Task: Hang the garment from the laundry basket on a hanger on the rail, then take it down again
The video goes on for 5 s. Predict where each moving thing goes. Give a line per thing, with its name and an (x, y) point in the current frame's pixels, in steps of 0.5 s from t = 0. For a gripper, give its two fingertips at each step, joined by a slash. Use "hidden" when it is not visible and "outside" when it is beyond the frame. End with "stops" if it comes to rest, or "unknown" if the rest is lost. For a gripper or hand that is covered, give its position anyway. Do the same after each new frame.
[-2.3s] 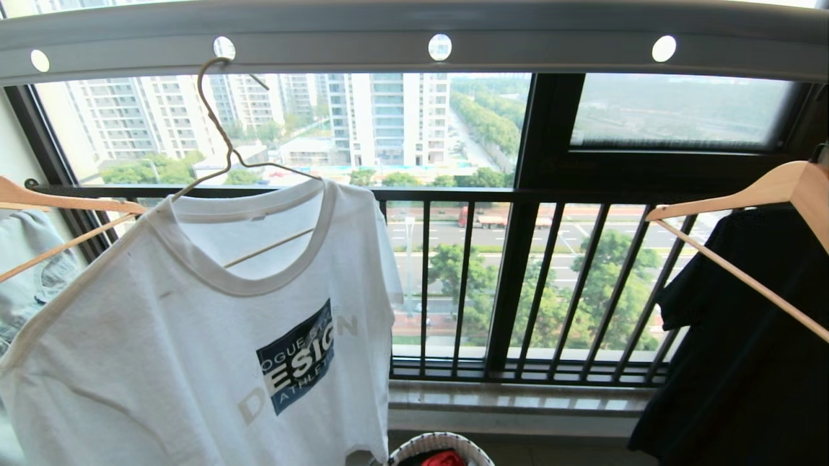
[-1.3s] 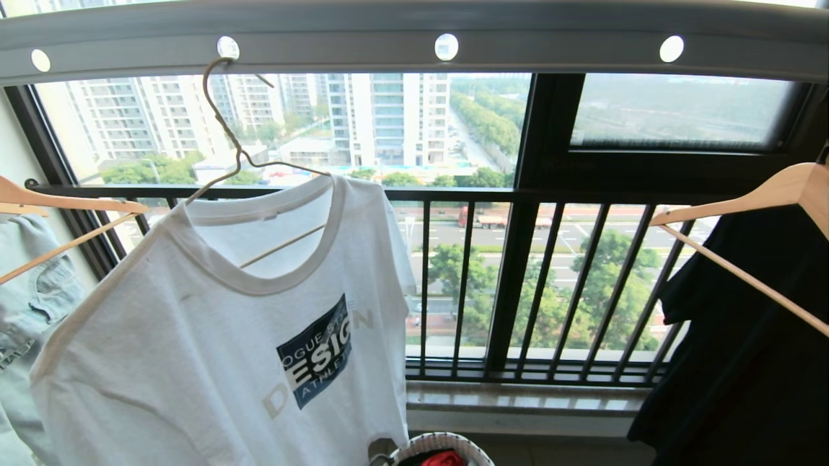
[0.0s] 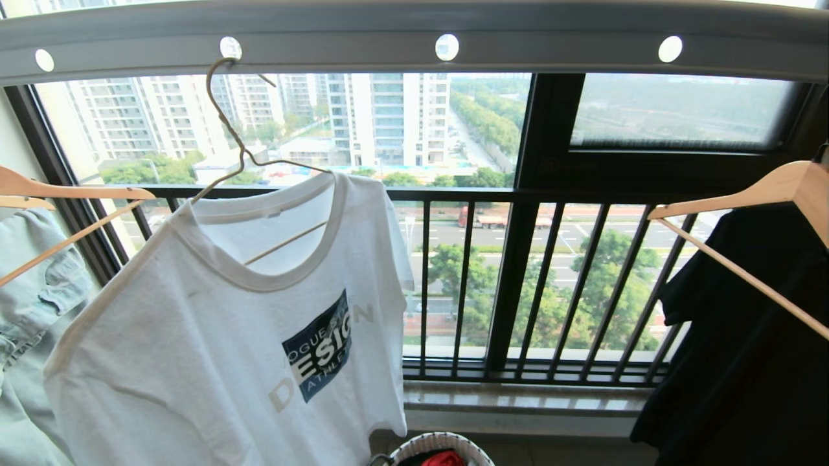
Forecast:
white printed T-shirt: (249, 339) (232, 343) (224, 345) (227, 344) (233, 342) (237, 340) (236, 339) (231, 340) (222, 342) (209, 336) (193, 325)
metal wire hanger: (238, 224) (226, 224) (217, 226) (221, 226) (227, 225) (232, 224) (230, 224) (224, 225) (216, 226) (207, 214) (183, 200)
robot's left gripper: outside outside outside outside (34, 205)/(45, 214) (135, 176)/(187, 202) (183, 161)/(244, 189) (231, 159)/(290, 182) (250, 170)/(278, 182) (246, 161)/(250, 163) (228, 143)/(232, 144)

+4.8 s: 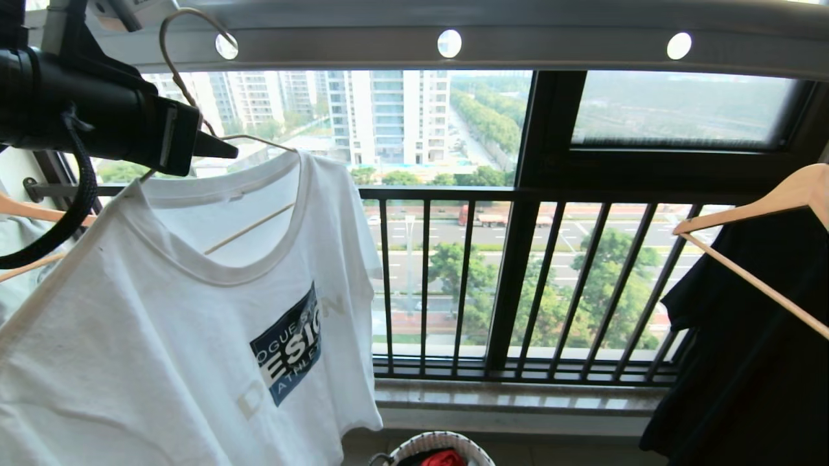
white printed T-shirt: (194, 326) (192, 323) (188, 337) (256, 367) (325, 397) (362, 401) (382, 401) (402, 395) stops
metal wire hanger: (190, 203) (173, 198) (158, 229) (218, 288) (277, 347) (327, 350) (368, 347) (386, 343) stops
robot's left gripper: (234, 148)/(238, 150) (216, 136)/(220, 138) (204, 161)/(208, 162) (255, 241)/(258, 243) (313, 299)/(317, 302) (361, 292)/(365, 293) (388, 302)/(391, 303) (396, 300)/(399, 301) stops
robot's right gripper: outside outside outside outside outside outside outside outside outside outside (739, 246)/(740, 246)

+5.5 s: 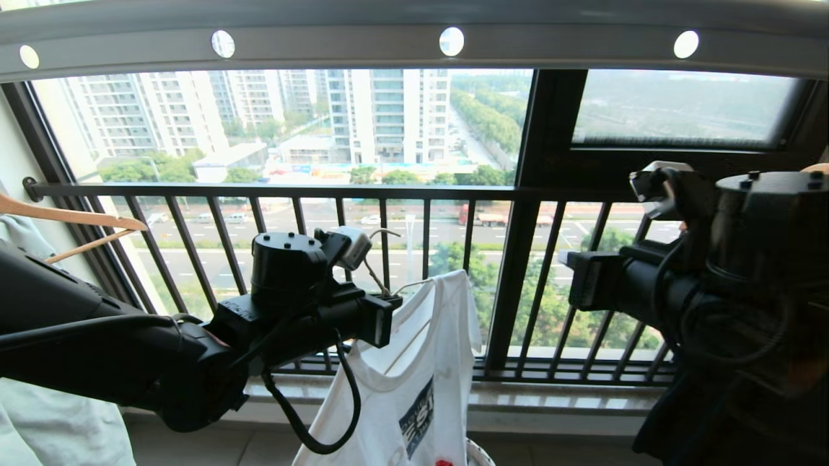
white printed T-shirt: (403, 391) (399, 391) (395, 392) (392, 393) (393, 391) (393, 385) (396, 384) (405, 381) (413, 376) (412, 373) (407, 374)
metal wire hanger: (386, 338) (385, 337) (383, 336) (382, 335) (383, 331) (383, 325) (386, 325) (390, 325) (394, 324) (393, 320) (389, 315)
robot's left gripper: (399, 294)/(402, 295) (399, 295)/(402, 296) (396, 289)/(399, 290) (396, 289)/(399, 290) (395, 286)/(399, 287) (394, 277)/(397, 278) (397, 282)/(401, 283) stops
robot's right gripper: (563, 259)/(565, 259) (498, 309)/(501, 308) (438, 299)/(475, 289) (423, 309)/(473, 295) (419, 304)/(474, 290) (436, 282)/(491, 273) (446, 275)/(501, 267) (466, 268)/(491, 265) (488, 250)/(489, 250) (498, 250)/(499, 250) (504, 248)/(505, 248)

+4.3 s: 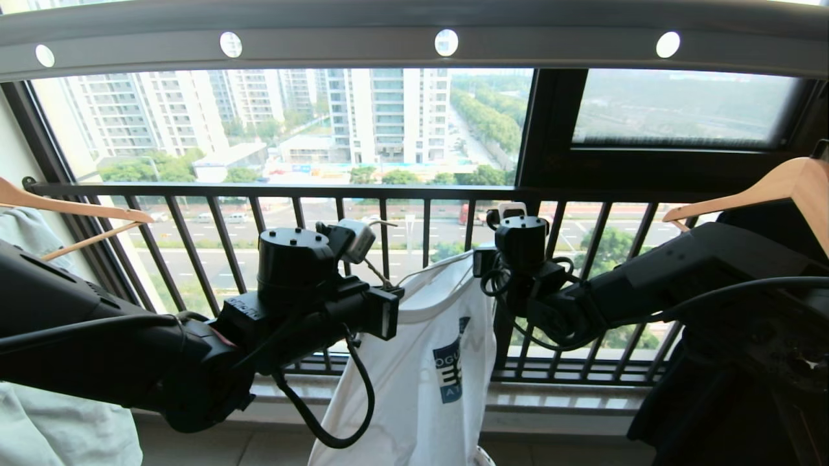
white printed T-shirt: (414, 373) (407, 373) (407, 376) (406, 381) (404, 403) (431, 415) (444, 422) (447, 430) (447, 433) (443, 433) (437, 438)
metal wire hanger: (395, 321) (389, 317) (390, 311) (391, 304) (389, 289) (385, 277) stops
robot's left gripper: (399, 286)/(402, 287) (397, 281)/(401, 282) (395, 285)/(399, 286) (395, 279)/(398, 280) (392, 265)/(395, 266) (391, 256)/(394, 256) (384, 252)/(387, 252) stops
robot's right gripper: (499, 247)/(500, 247) (497, 254)/(498, 254) (509, 246)/(510, 246) (484, 274)/(485, 274) (456, 292)/(458, 292) (452, 296)/(452, 295) (455, 314)/(456, 314) (460, 337)/(461, 337) (460, 344)/(461, 344) (449, 353)/(473, 340) (444, 374)/(478, 351)

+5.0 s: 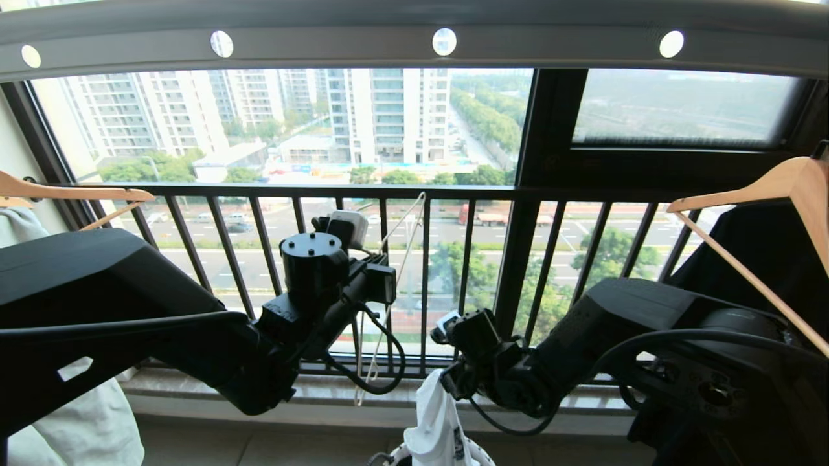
white printed T-shirt: (437, 438) (417, 459) stops
metal wire hanger: (382, 280) (376, 271) (369, 288) (363, 306) (319, 330) (211, 335) (170, 296) (158, 250) (185, 217) (208, 195) (230, 197)
robot's left gripper: (382, 253)/(385, 253) (375, 245)/(379, 246) (370, 248)/(373, 248) (378, 271)/(381, 272) (341, 293)/(345, 294) (241, 310)/(245, 312) (183, 232)/(188, 233) (199, 184)/(204, 185) (228, 158)/(232, 159) (247, 145)/(252, 146) (257, 157)/(261, 158)
robot's right gripper: (444, 374)/(478, 351) (445, 389)/(476, 354) (460, 382)/(488, 354) (499, 351)/(500, 351) (522, 338)/(523, 337) (526, 330)/(527, 329) stops

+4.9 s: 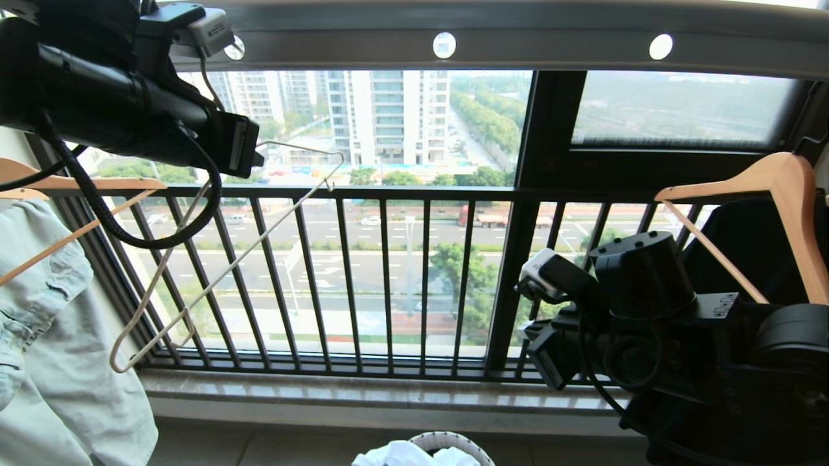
metal wire hanger: (222, 202) (254, 182) (286, 162) (218, 216) (237, 205) (250, 199) (247, 203) (239, 208) (227, 213) (218, 219) (218, 225)
robot's left gripper: (257, 157)/(262, 158) (258, 170)/(263, 171) (246, 174)/(269, 179) (209, 164)/(267, 175) (37, 166)/(129, 185) outside outside outside outside outside outside
robot's right gripper: (526, 331)/(527, 330) (526, 332)/(527, 331) (525, 334)/(526, 333) (525, 335)/(526, 335) (526, 337)/(527, 336) (529, 340)/(530, 340) (555, 324)/(556, 323) (720, 267)/(722, 267) outside outside outside

